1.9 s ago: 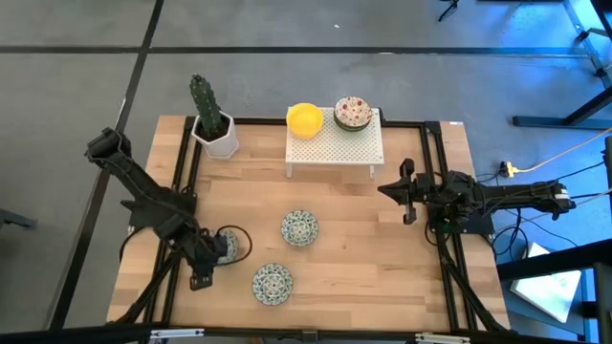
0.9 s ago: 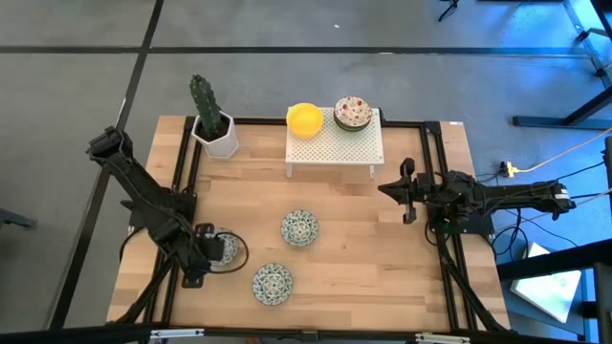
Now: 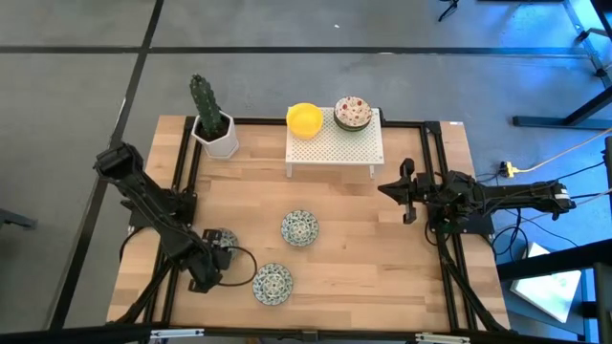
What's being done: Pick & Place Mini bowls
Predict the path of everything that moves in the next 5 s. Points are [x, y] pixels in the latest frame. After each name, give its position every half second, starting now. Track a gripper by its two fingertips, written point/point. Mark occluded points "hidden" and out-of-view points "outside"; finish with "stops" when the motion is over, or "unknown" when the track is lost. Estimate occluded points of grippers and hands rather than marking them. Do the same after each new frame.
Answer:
green patterned mini bowl: [221, 247] [221, 244] [241, 221] [291, 180] [331, 156] [332, 152] [333, 148] stops
robot's left gripper: [217, 262]/[215, 272] [218, 262]/[218, 263] [236, 240]/[236, 241] [289, 194]/[289, 195] [331, 172]/[331, 173] [329, 163]/[329, 163] [327, 161]/[326, 161] [326, 163]/[325, 164] [329, 157]/[325, 164] [330, 156]/[324, 165] [268, 172]/[264, 182]

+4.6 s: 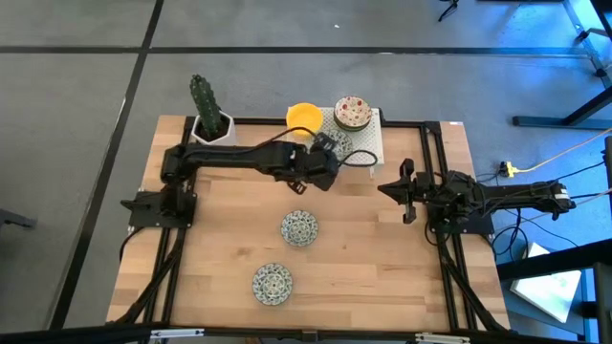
robot's left gripper: [326, 156]/[320, 165] [258, 179]/[256, 185] [249, 178]/[249, 178] [253, 170]/[253, 170] [254, 178]/[254, 178] [237, 172]/[237, 172] stops
robot's right gripper: [377, 189]/[377, 188] [375, 191]/[375, 191] [376, 195]/[376, 194] [376, 195]/[376, 194] [370, 191]/[370, 190] [366, 199]/[366, 198] [363, 202]/[362, 202] [336, 213]/[336, 212] [293, 226]/[293, 225] [298, 242]/[297, 239] [301, 251]/[300, 240]

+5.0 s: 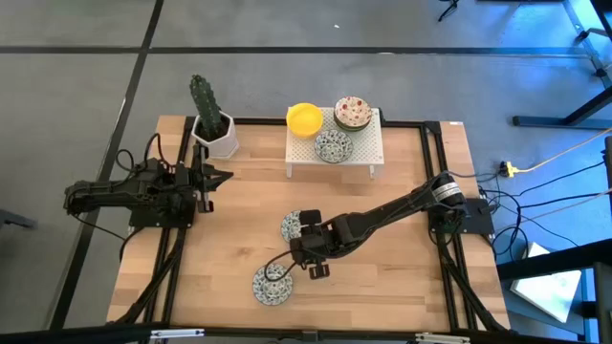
green patterned mini bowl: [299, 227] [299, 227] [299, 227] [299, 227] [300, 227] [300, 226] [312, 215] [331, 197] [351, 179] [380, 160] [409, 141]
robot's right gripper: [301, 251]/[300, 240] [305, 257]/[301, 240] [305, 256]/[301, 240] [304, 251]/[301, 235] [303, 249]/[300, 236] [301, 243]/[301, 242] [304, 245]/[304, 244] [312, 233]/[312, 232] [344, 204]/[344, 203] [390, 181]/[390, 180] [402, 161]/[402, 161]

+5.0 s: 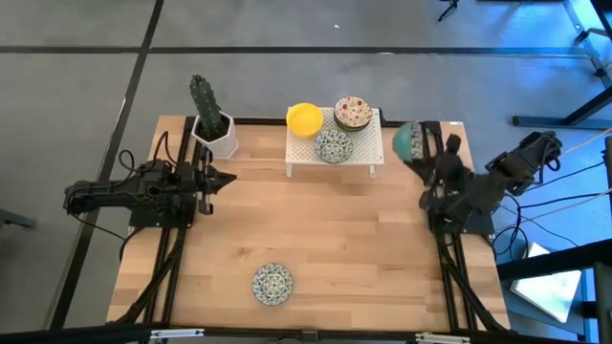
green patterned mini bowl: [409, 141] [378, 127] [340, 120] [333, 130] [334, 138] [334, 142] stops
robot's right gripper: [402, 161]/[402, 161] [379, 140]/[379, 140] [328, 140]/[329, 139] [329, 142]/[329, 142] [330, 151]/[331, 150] [331, 155]/[331, 154] [331, 158]/[332, 155] [330, 155]/[332, 147] [333, 148]/[335, 141] [387, 148]/[387, 147] [398, 176]/[398, 176]

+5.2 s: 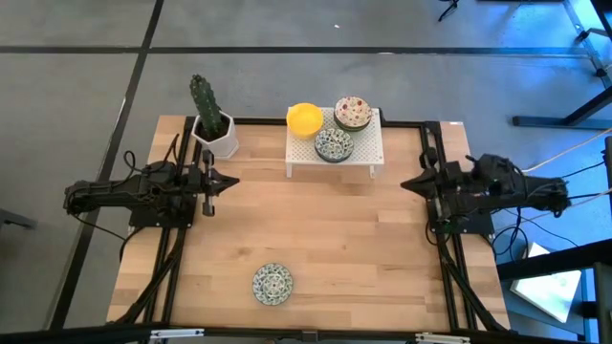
robot's left gripper: [239, 180]/[239, 181] [240, 182]/[240, 182] [239, 179]/[239, 179] [241, 180]/[241, 180] [244, 177]/[244, 178] [250, 179]/[250, 180] [258, 183]/[258, 183] [263, 182]/[263, 182] [265, 191]/[265, 191] [270, 208]/[270, 208] [270, 246]/[270, 246]
robot's right gripper: [397, 185]/[397, 184] [392, 193]/[392, 193] [387, 199]/[387, 199] [386, 201]/[385, 200] [386, 199]/[386, 198] stops

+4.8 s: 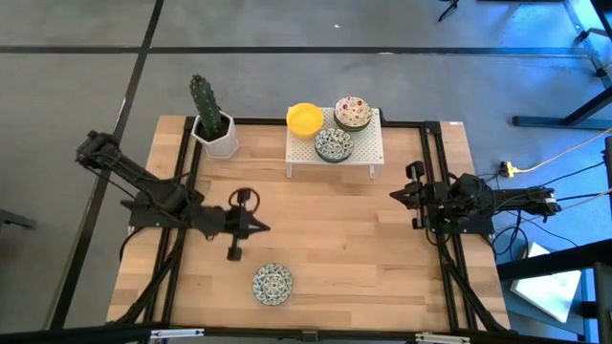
robot's left gripper: [271, 228]/[271, 228] [272, 259]/[272, 259] [272, 273]/[272, 274] [268, 280]/[268, 280] [269, 289]/[267, 298] [267, 298]/[261, 311] [266, 295]/[259, 308] [268, 292]/[261, 305] [272, 290]/[266, 303] [267, 298]/[266, 300] [270, 289]/[270, 289]

